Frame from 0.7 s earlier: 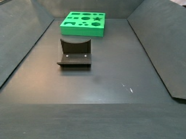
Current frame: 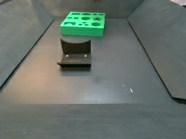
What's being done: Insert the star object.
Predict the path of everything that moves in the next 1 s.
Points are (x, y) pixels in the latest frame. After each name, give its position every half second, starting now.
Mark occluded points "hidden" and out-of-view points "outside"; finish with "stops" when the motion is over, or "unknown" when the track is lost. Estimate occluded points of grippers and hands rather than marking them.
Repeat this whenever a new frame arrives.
brown star-shaped peg: (97, 0) (96, 4) (98, 10)

